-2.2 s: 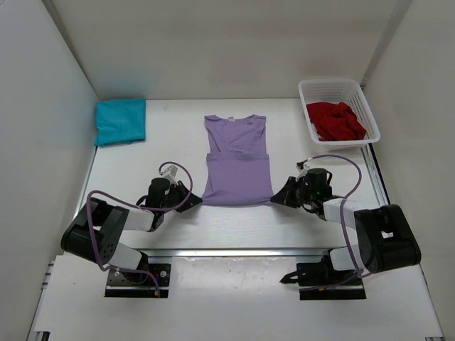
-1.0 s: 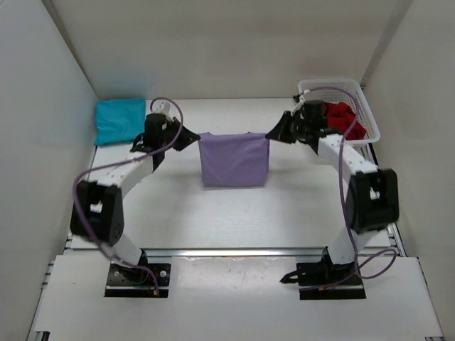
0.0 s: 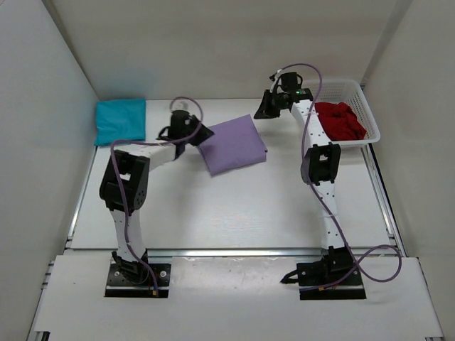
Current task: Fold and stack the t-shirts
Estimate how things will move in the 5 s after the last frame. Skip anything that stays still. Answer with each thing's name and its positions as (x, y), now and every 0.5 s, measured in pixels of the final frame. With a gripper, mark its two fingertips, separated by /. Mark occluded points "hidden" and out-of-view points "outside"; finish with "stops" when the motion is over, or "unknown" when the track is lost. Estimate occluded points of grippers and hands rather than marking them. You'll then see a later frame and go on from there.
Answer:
purple t-shirt: (232, 145) (226, 152) (220, 159) (220, 159) (219, 159) (221, 159) (202, 141) (157, 106) (134, 105) (121, 121) (121, 122)
robot's left gripper: (210, 136)/(212, 134) (209, 168)/(210, 167) (205, 167)/(207, 165) (193, 156)/(194, 153) (182, 153)/(189, 145) (185, 169)/(195, 161) (213, 155)/(213, 155) (176, 87)/(176, 87) (116, 156)/(117, 139) (140, 136)/(147, 120) (235, 169)/(251, 169)
robot's right gripper: (253, 118)/(255, 118) (243, 140)/(244, 140) (239, 147)/(240, 147) (239, 145)/(240, 146) (243, 145)/(246, 147) (246, 177)/(252, 179) (252, 181)/(257, 182) (253, 183)/(258, 184) (248, 188)/(253, 189) (245, 180)/(247, 180) (286, 125)/(288, 125)

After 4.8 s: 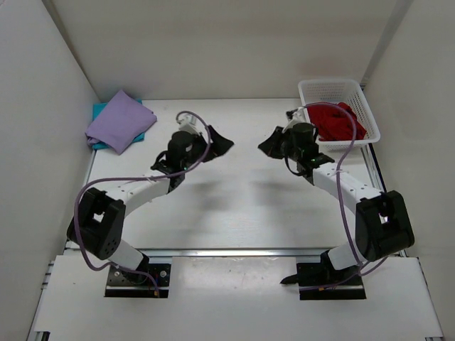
red t-shirt: (336, 121) (336, 121) (336, 121) (336, 121) (295, 147) (239, 181) (212, 197) (213, 197) (212, 196) (212, 194) (211, 192)
robot's left gripper: (216, 148)/(231, 142) (228, 180)/(236, 180) (229, 180)/(237, 180) (227, 180)/(235, 180) (216, 173)/(223, 172) (179, 167)/(184, 161) (176, 171)/(181, 166) (177, 176)/(185, 170) (173, 186)/(182, 177) (181, 177)/(185, 173) (182, 156)/(182, 156)
robot's right gripper: (259, 146)/(260, 146) (333, 107)/(337, 109) (330, 127)/(342, 131) (333, 118)/(334, 119) (306, 54)/(308, 54) (269, 55)/(271, 54) (263, 125)/(268, 129) (236, 194)/(240, 193) (242, 197)/(250, 195) (244, 195)/(250, 194) (246, 164)/(248, 164)

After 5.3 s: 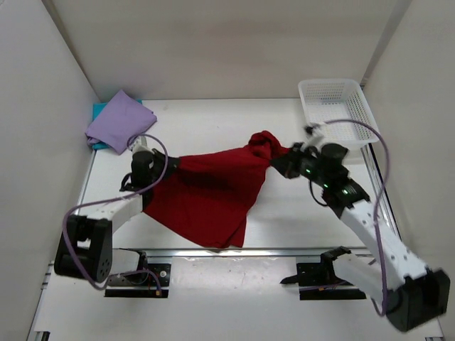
red t-shirt: (211, 190) (221, 196) (221, 198) (224, 192) (224, 178) (220, 171) (222, 171) (224, 172) stops
robot's left gripper: (179, 160)/(179, 160) (182, 170)/(182, 170) (193, 182)/(193, 182) (203, 197)/(203, 197) (198, 159)/(198, 159) (188, 172)/(193, 167) (164, 174)/(164, 174) (143, 172)/(146, 164) (135, 173)/(139, 164) (137, 168)/(138, 161) (137, 166)/(138, 162)
robot's right gripper: (270, 161)/(272, 160) (276, 175)/(278, 175) (295, 171)/(297, 171) (280, 157)/(281, 158) (269, 137)/(277, 141) (263, 175)/(270, 176) (257, 194)/(267, 194) (262, 189)/(265, 189) (270, 194)/(272, 194) stops

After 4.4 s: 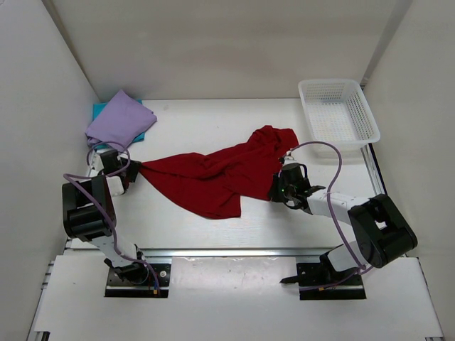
red t-shirt: (226, 172) (226, 172) (223, 158) (220, 141) (245, 127) (237, 105) (225, 60) (213, 126) (217, 159) (217, 158) (219, 154)
robot's left gripper: (137, 169)/(139, 162) (137, 166)/(138, 162) (140, 161)/(140, 161) (129, 94)/(129, 94) (119, 76)/(119, 76) (151, 113)/(151, 113) (106, 32)/(106, 32) (132, 133)/(132, 133) (149, 192)/(149, 192) (150, 185)/(150, 185) (151, 162)/(151, 162)
robot's right gripper: (268, 195)/(269, 195) (268, 195)/(269, 195) (270, 192)/(272, 193) (299, 106)/(302, 106) (343, 29)/(346, 29) (286, 84)/(287, 84) outside (307, 151)/(309, 152) (296, 203)/(298, 204) (293, 202)/(294, 202) (302, 196)/(304, 196)

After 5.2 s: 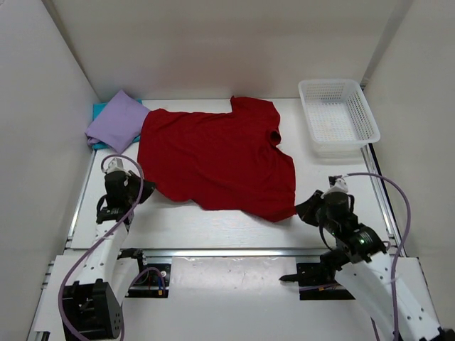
red t-shirt: (219, 158) (215, 151) (212, 146) stops
robot's left gripper: (154, 183)/(154, 183) (133, 177)/(133, 177) (130, 164)/(130, 164) (134, 163)/(138, 154) (182, 152)/(187, 148) (197, 173)/(201, 170) (193, 180)/(196, 177) (192, 181)/(195, 177) (192, 180)/(195, 177) (193, 179)/(195, 176) (189, 180)/(192, 177)
robot's right gripper: (296, 207)/(298, 208) (282, 157)/(283, 157) (273, 132)/(275, 133) (273, 124)/(279, 126) (275, 121)/(284, 123) (270, 131)/(277, 132) (273, 131)/(275, 131) (276, 128)/(285, 130) (263, 131)/(272, 132) (271, 135)/(280, 136) (280, 133)/(291, 135)

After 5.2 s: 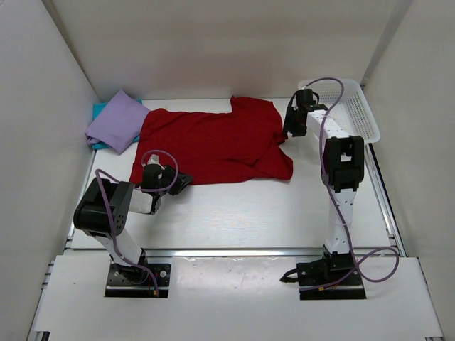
red t-shirt: (213, 144) (213, 144) (213, 144) (213, 144) (214, 144) (214, 144) (214, 144) (216, 147) (222, 160) (223, 175) (223, 175)
robot's left gripper: (190, 180)/(192, 177) (190, 181)/(193, 177) (191, 180)/(194, 177) (203, 177)/(207, 175) (205, 179)/(209, 177) (201, 179)/(204, 177) (200, 180)/(203, 178) (210, 175)/(214, 173) (213, 206)/(216, 203) (178, 187)/(184, 183) (182, 196)/(187, 192)
robot's right gripper: (284, 133)/(293, 135) (280, 134)/(282, 134) (300, 126)/(306, 127) (282, 178)/(291, 181) (280, 170)/(288, 173) (286, 157)/(287, 158) (290, 160)/(296, 163) (275, 166)/(277, 166) (290, 198)/(291, 199) (275, 193)/(281, 194) (261, 201)/(270, 202)

